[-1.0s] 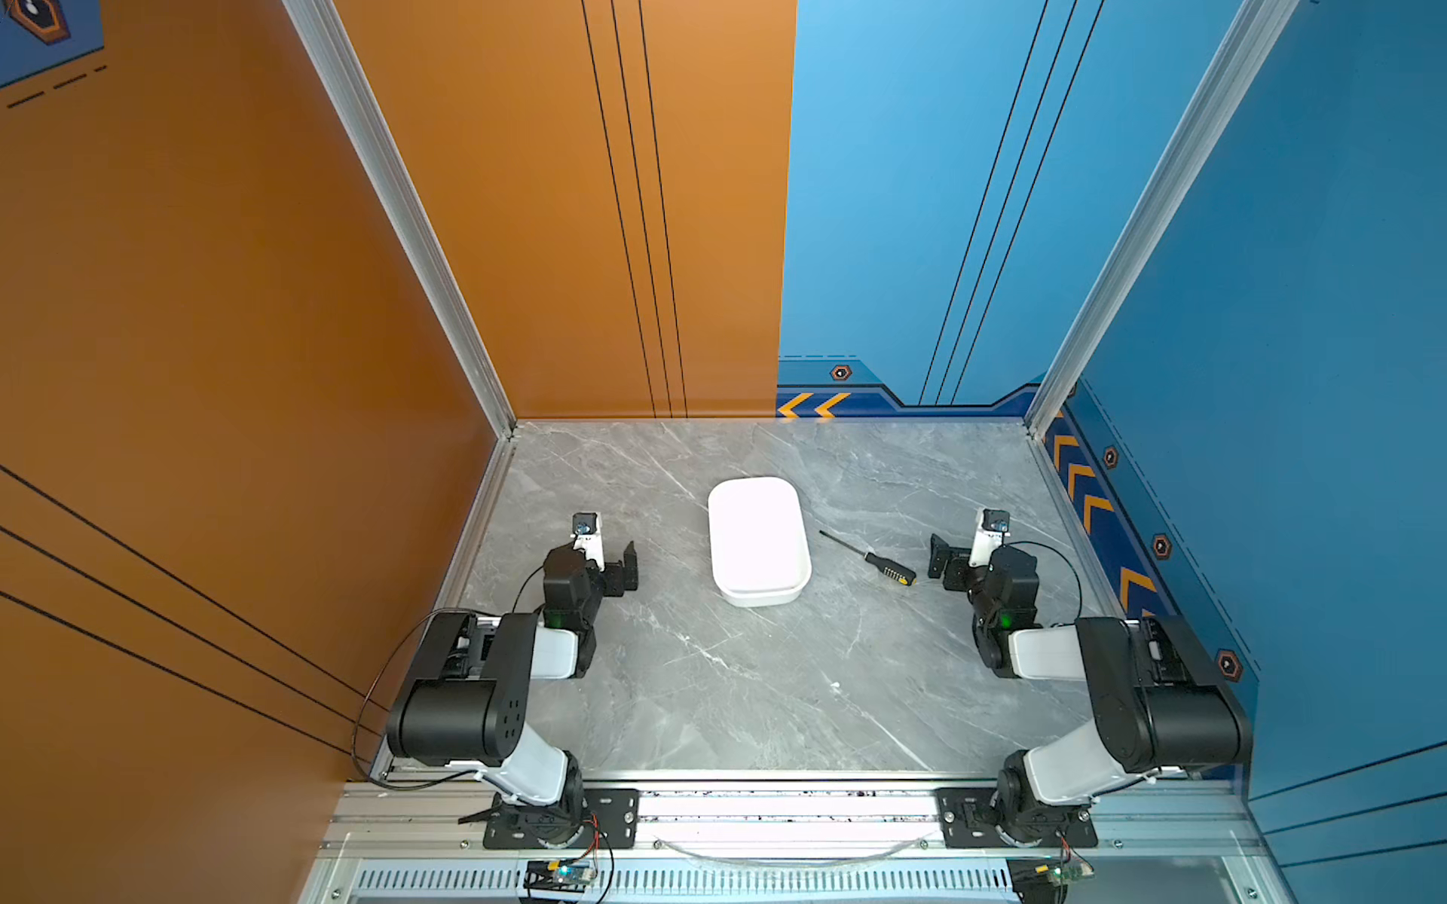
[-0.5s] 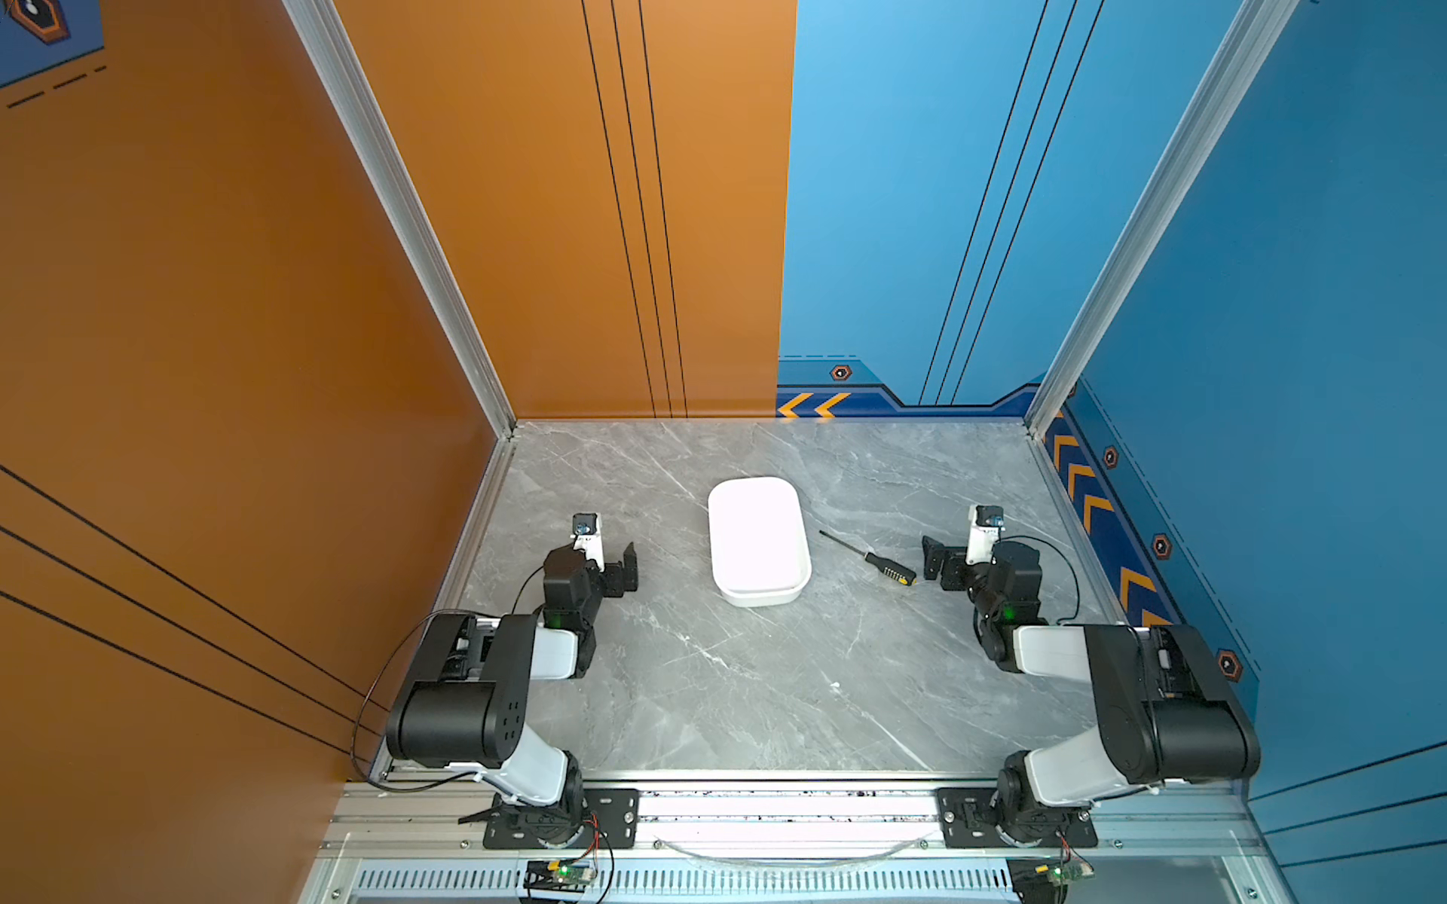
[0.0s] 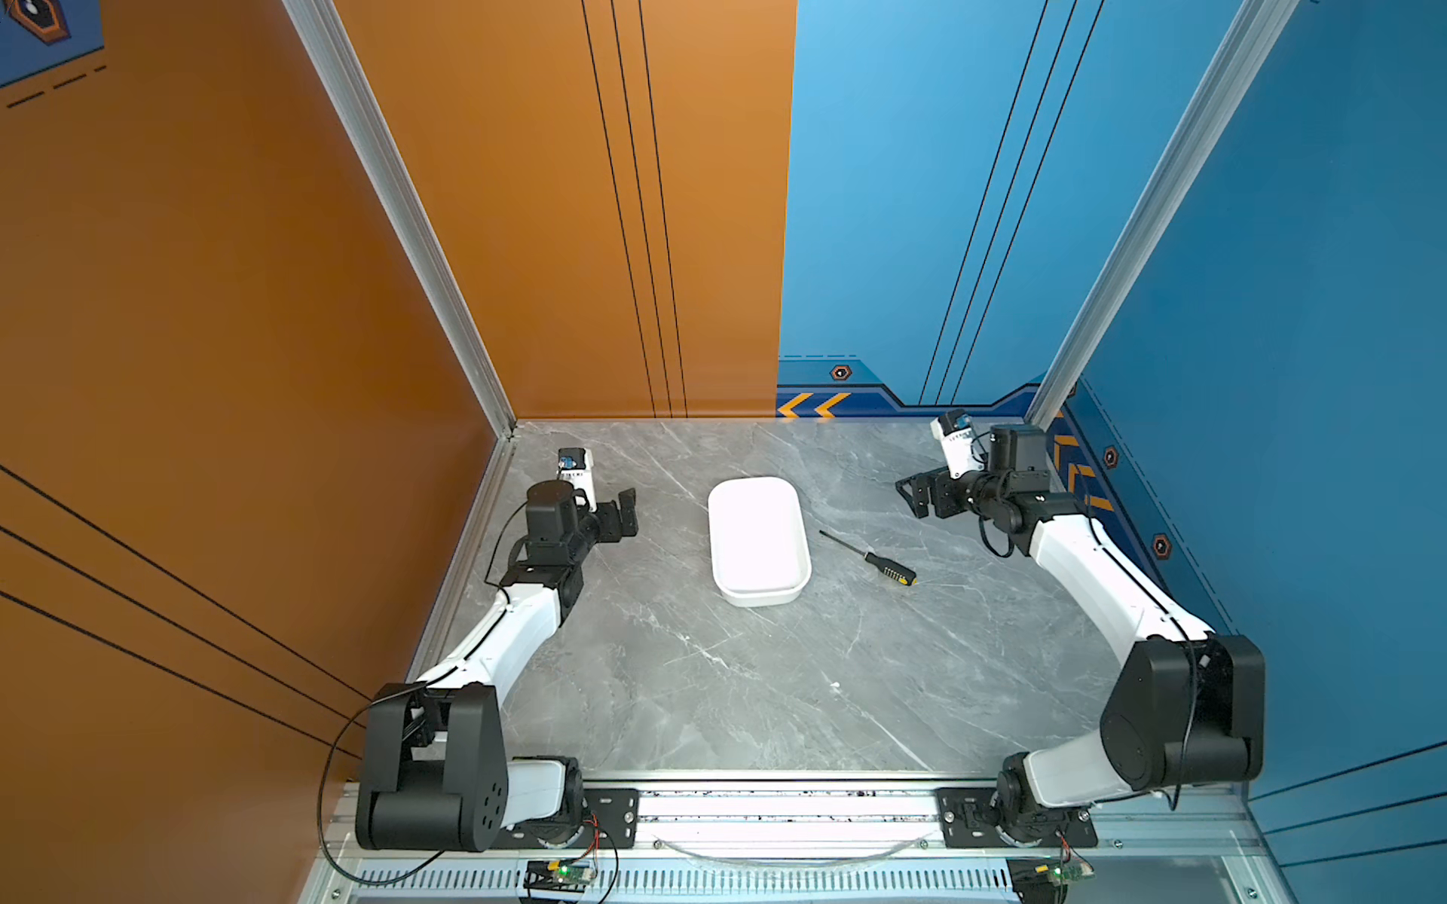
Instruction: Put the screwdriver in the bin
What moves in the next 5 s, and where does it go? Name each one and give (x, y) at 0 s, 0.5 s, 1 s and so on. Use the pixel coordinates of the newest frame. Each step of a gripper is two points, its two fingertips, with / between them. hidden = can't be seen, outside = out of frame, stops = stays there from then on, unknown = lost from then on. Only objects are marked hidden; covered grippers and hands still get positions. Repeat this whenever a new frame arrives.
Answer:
black and yellow screwdriver: (871, 558) (871, 558) (871, 558) (871, 558) (874, 557) (879, 556) (878, 536) (875, 493) (771, 490) (764, 531) (760, 550)
left gripper: (633, 504)/(631, 488) (691, 513)/(674, 494) (722, 512)/(700, 489) (729, 512)/(704, 489) (729, 515)/(703, 491) (726, 517)/(699, 493) (715, 518)/(688, 496) (703, 518)/(674, 497) (690, 527)/(662, 506) (681, 527)/(651, 508) (678, 527)/(649, 508)
right gripper: (909, 502)/(895, 484) (894, 564)/(873, 546) (891, 580)/(868, 558) (888, 583)/(868, 558) (887, 585)/(871, 558) (888, 583)/(876, 558) (883, 562)/(882, 546) (871, 522)/(886, 520) (762, 522)/(778, 522) (753, 558)/(771, 558) (748, 575)/(770, 575)

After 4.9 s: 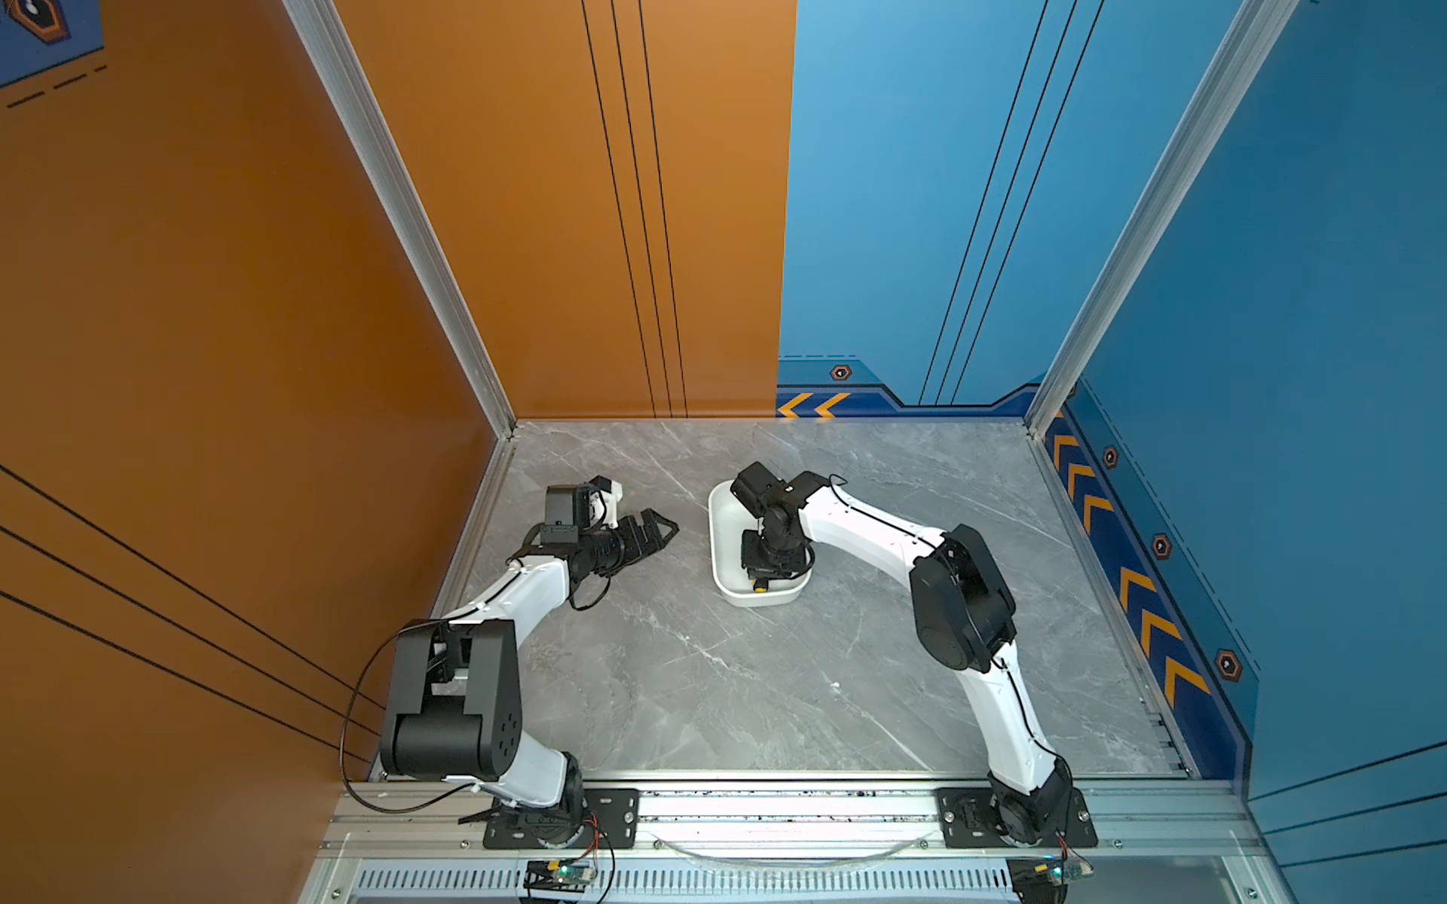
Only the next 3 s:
left gripper: (678, 527)/(649, 508) (678, 529)/(649, 508) (676, 529)/(649, 511) (629, 542)/(616, 523) (601, 551)/(597, 534) (604, 554)/(602, 538) (618, 554)/(616, 538)
right gripper: (748, 574)/(769, 574) (746, 579)/(773, 579) (744, 576)/(775, 576) (870, 545)/(880, 531) (946, 544)/(945, 522) (941, 565)/(943, 546) (932, 556)/(934, 540)

